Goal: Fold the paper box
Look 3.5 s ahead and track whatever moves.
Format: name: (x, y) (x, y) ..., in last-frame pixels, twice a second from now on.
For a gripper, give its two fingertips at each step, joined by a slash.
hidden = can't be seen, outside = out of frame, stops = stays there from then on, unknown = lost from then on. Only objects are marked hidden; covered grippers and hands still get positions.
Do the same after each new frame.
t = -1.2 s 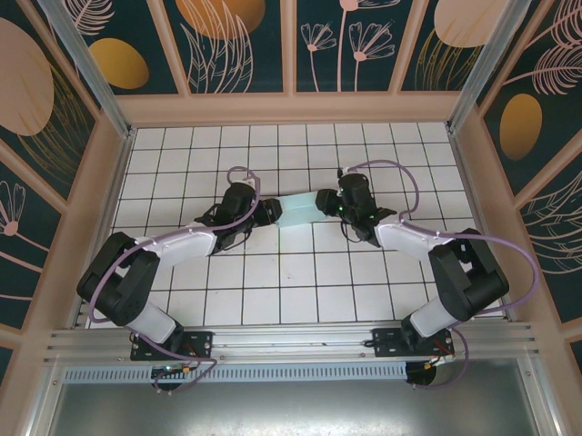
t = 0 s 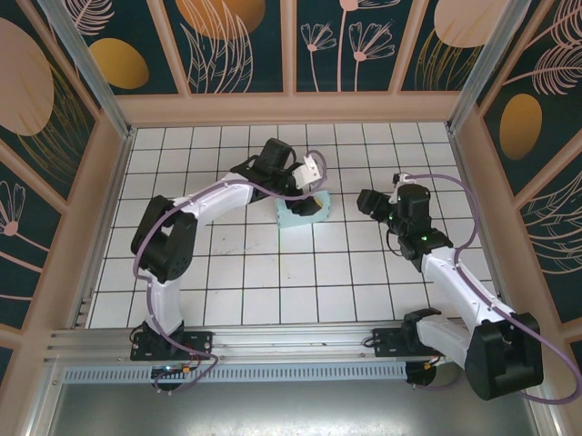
light blue paper box: (303, 209) (303, 209) (303, 210) (301, 211) (303, 226) stops
robot's left gripper: (313, 182)/(320, 205) (318, 197)/(321, 211) (315, 203)/(316, 216) (314, 198)/(316, 218) (312, 193)/(322, 223) (220, 179)/(252, 192) (158, 207)/(191, 203) (153, 203)/(186, 197)
robot's right gripper: (364, 194)/(385, 200) (365, 197)/(385, 203) (364, 200)/(384, 205) (364, 201)/(383, 207) (363, 202)/(382, 207) (367, 188)/(395, 194) (397, 197)/(428, 205) (394, 196)/(425, 201)

